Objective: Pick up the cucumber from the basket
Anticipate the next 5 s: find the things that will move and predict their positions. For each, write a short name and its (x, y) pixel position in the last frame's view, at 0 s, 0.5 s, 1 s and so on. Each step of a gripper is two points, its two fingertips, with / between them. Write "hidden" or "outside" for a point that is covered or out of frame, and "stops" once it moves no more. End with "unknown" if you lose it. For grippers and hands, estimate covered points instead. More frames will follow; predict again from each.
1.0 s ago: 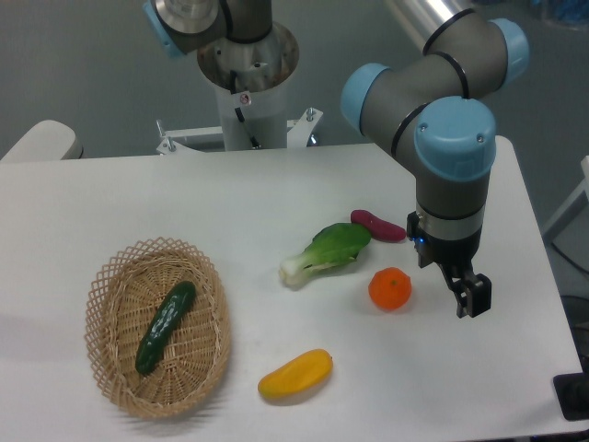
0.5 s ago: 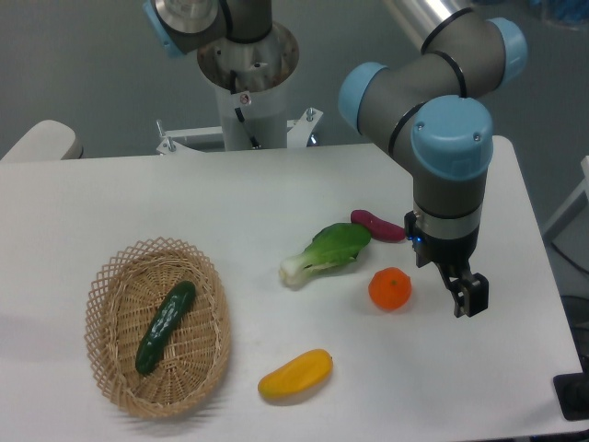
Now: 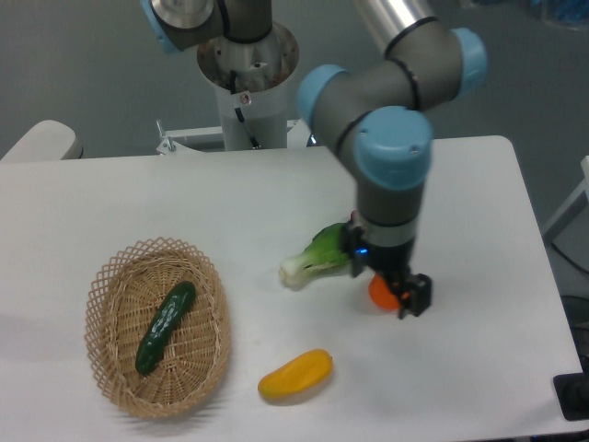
dark green cucumber: (165, 327) (165, 327) (165, 327) (165, 327) (165, 327) (165, 327) (165, 327) (160, 331) (177, 343) (267, 346) (311, 338)
gripper: (401, 313)/(358, 275) (298, 314)/(250, 285) (242, 311)/(191, 295) (209, 308)/(161, 291) (187, 318)/(143, 298) (185, 323)/(142, 304) (175, 326)/(152, 315) (165, 327)/(159, 323) (177, 340)/(171, 336) (272, 344)/(265, 339) (353, 333)/(346, 327)

